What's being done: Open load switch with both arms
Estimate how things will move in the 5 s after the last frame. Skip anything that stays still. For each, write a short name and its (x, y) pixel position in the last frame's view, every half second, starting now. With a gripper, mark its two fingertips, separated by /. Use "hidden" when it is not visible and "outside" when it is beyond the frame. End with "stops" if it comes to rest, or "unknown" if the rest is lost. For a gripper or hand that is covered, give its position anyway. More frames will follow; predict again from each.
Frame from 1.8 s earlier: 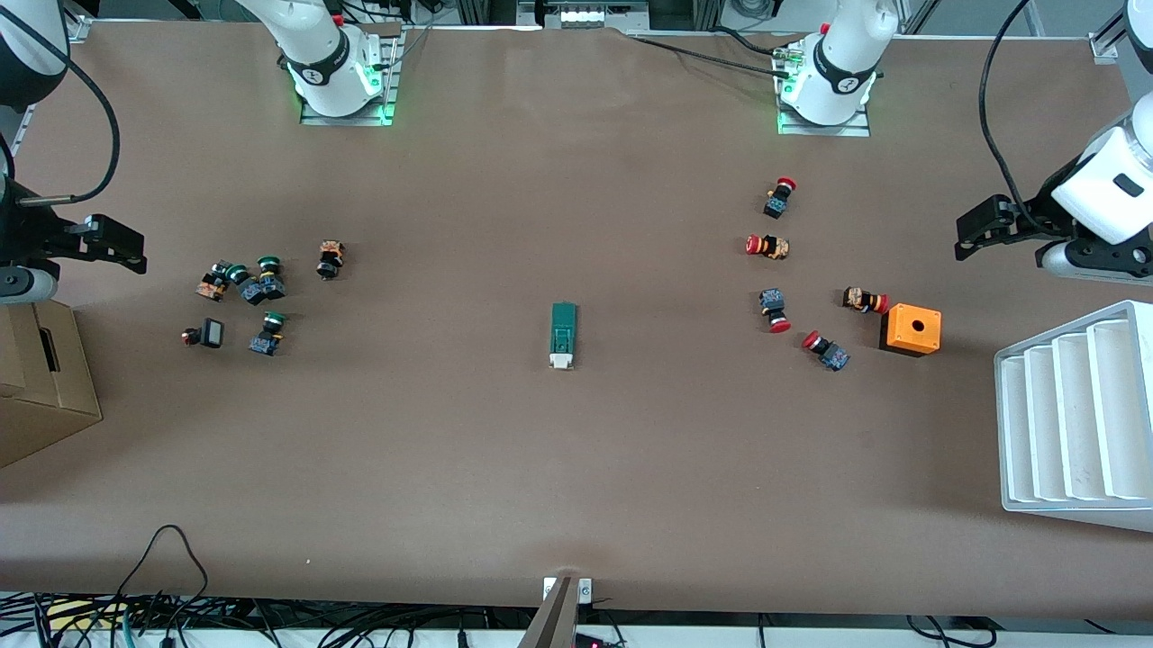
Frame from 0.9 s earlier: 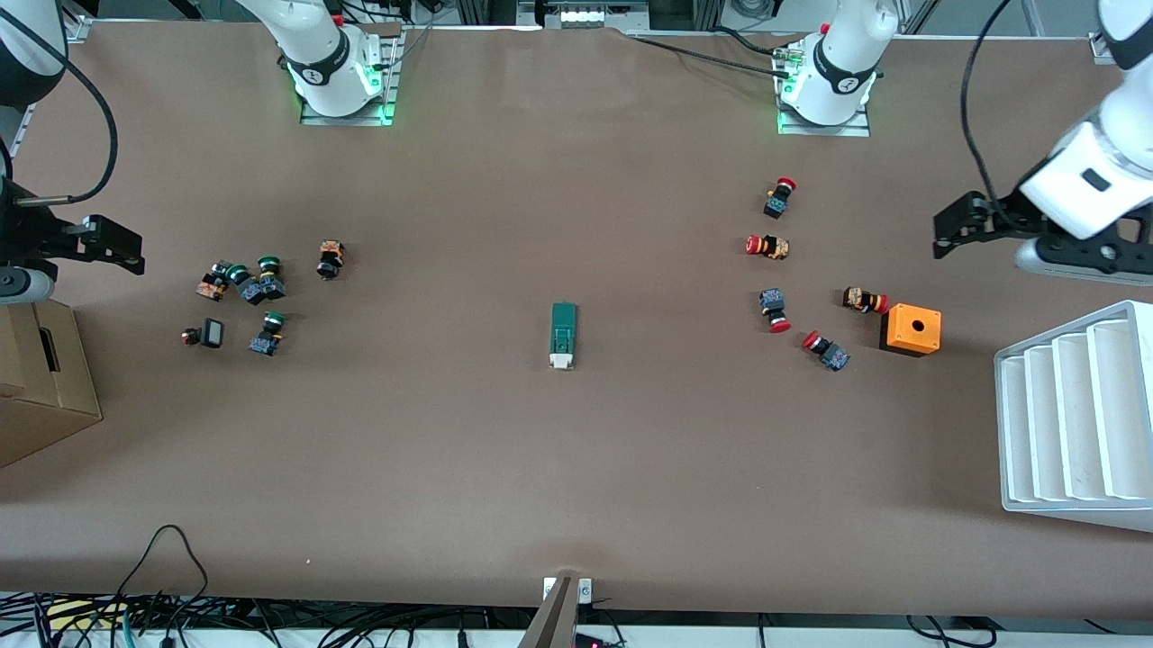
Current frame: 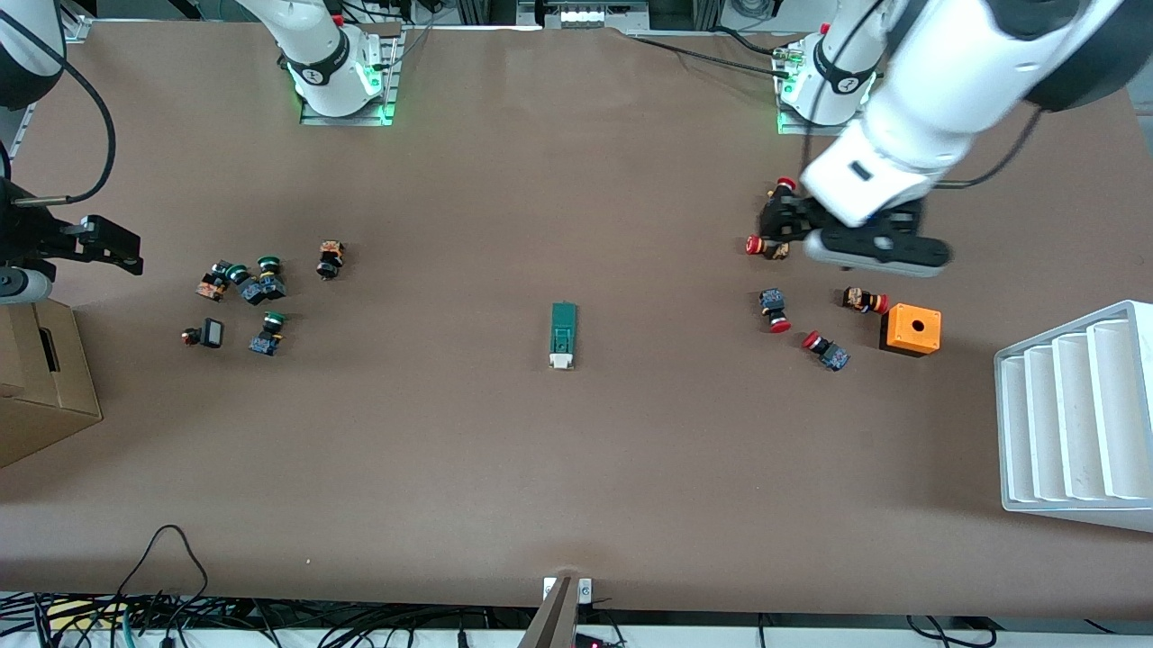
robot's left gripper: (767, 254)/(837, 265) (661, 261)/(725, 271) (596, 280)/(653, 280) (568, 304)/(619, 302) (548, 303)/(596, 306) (548, 310)/(594, 314) (544, 312)/(589, 316) (541, 310)/(586, 314) (550, 318)/(582, 321) stops
robot's right gripper: (59, 275)/(137, 268) (58, 275)/(137, 268) (58, 275)/(137, 269) (58, 275)/(137, 269) (57, 275)/(136, 269) (54, 278)/(133, 272) (56, 287)/(135, 280) (79, 299)/(154, 292) (120, 317)/(188, 308) (162, 340)/(222, 341) (236, 354)/(282, 375)

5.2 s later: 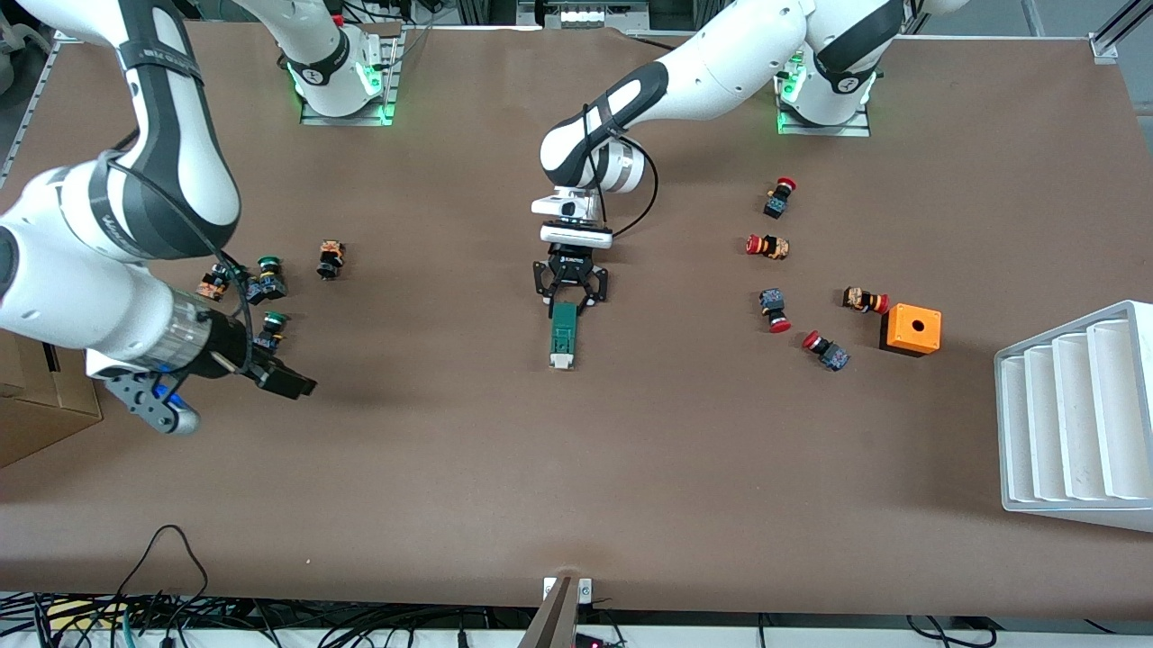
robot's right gripper: (267, 358)/(307, 387) (345, 369)/(367, 416) (441, 370)/(450, 424) (501, 359)/(505, 412) (536, 354)/(537, 404) (558, 352)/(559, 393) (565, 351)/(567, 381) stops

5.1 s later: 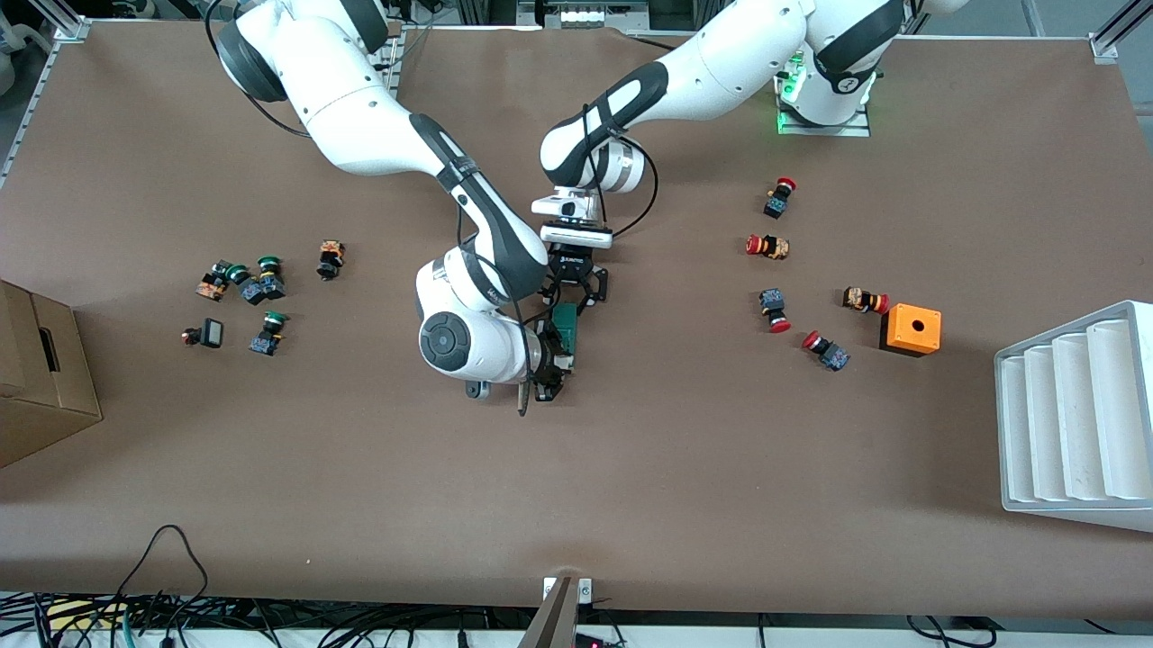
robot's right gripper: (566, 357)/(566, 372) (566, 358)/(566, 371) (566, 358)/(566, 371) (564, 357)/(564, 370) (564, 357)/(564, 370) (564, 352)/(564, 366) (567, 342)/(567, 356) (568, 330)/(568, 343) (567, 324)/(567, 338) (564, 313)/(565, 327) (563, 314)/(564, 327)

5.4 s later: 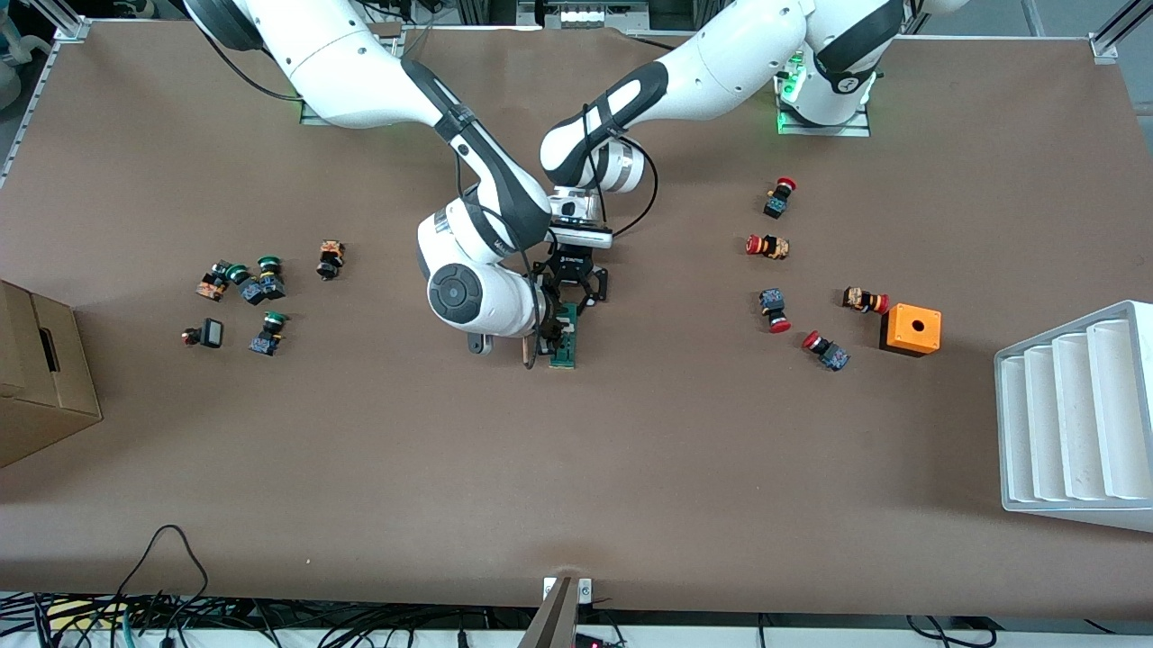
robot's left gripper: (551, 319)/(577, 321) (551, 319)/(577, 321) (551, 319)/(577, 321) (551, 319)/(577, 321) (551, 319)/(577, 321) (551, 319)/(577, 321) (550, 319)/(580, 321) (546, 318)/(592, 320) (538, 308)/(585, 308) (539, 304)/(591, 302) (596, 326)/(656, 321)
robot's right gripper: (564, 312)/(564, 326) (568, 308)/(569, 321) (568, 306)/(569, 319) (567, 305)/(568, 317) (567, 305)/(568, 316) (554, 310)/(555, 331) (491, 296)/(499, 348) (364, 298)/(391, 345) (233, 275)/(281, 300) (150, 263)/(214, 266) (124, 267)/(193, 263)

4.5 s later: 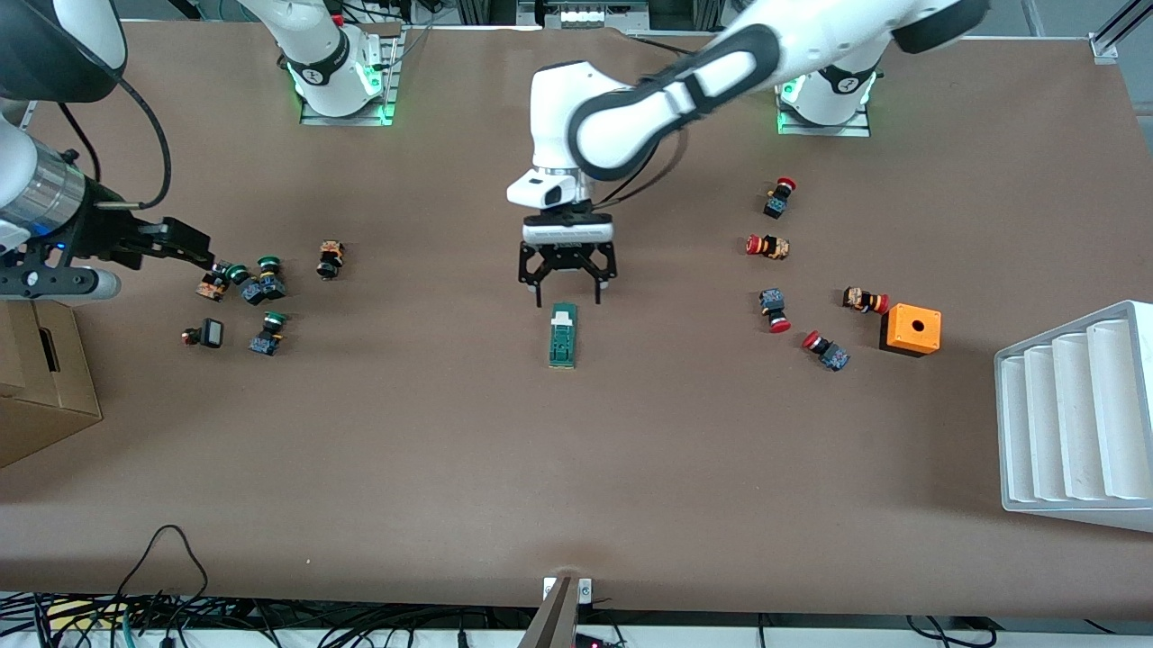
robot's left gripper: (542, 306)/(595, 303) (605, 326)/(666, 322) (743, 321)/(811, 330) (855, 323)/(928, 333) (906, 313)/(978, 326) (965, 275)/(1045, 289) (964, 269)/(1045, 286) (979, 276)/(1053, 288) (960, 290)/(1030, 301) (955, 274)/(1024, 276) (962, 260)/(1034, 262)
robot's right gripper: (144, 263)/(209, 264) (124, 268)/(194, 263) (131, 276)/(200, 271) (124, 278)/(194, 272) stops

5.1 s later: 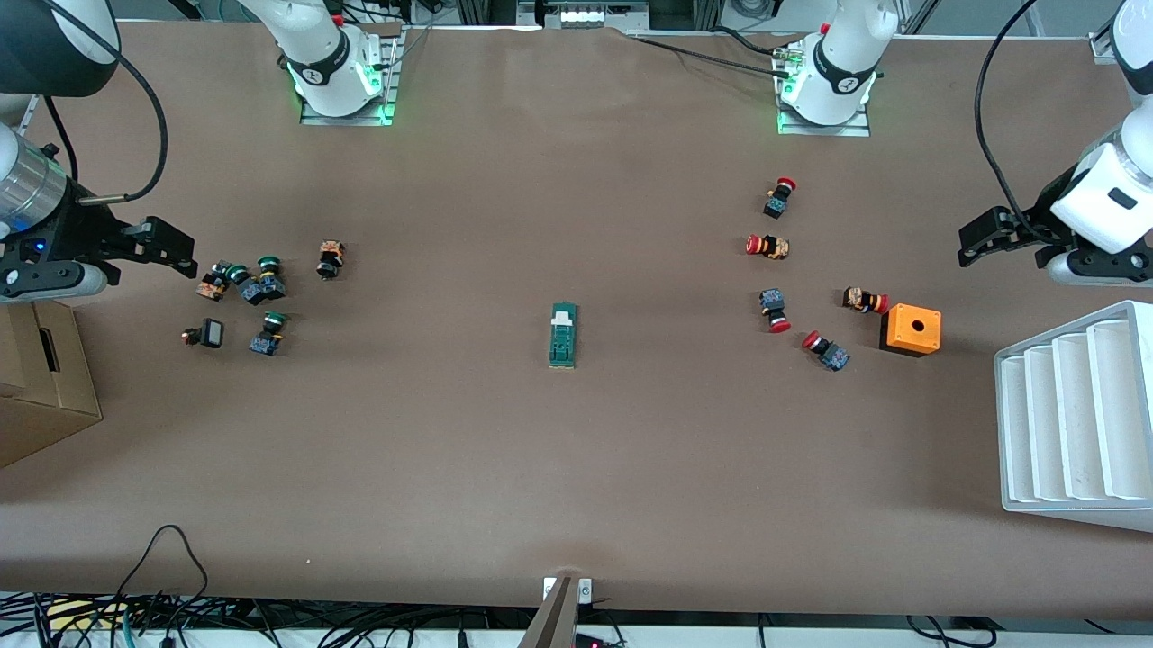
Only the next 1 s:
robot's left gripper: (963, 260)/(1035, 262) (961, 256)/(1035, 259) (984, 248)/(1058, 248)

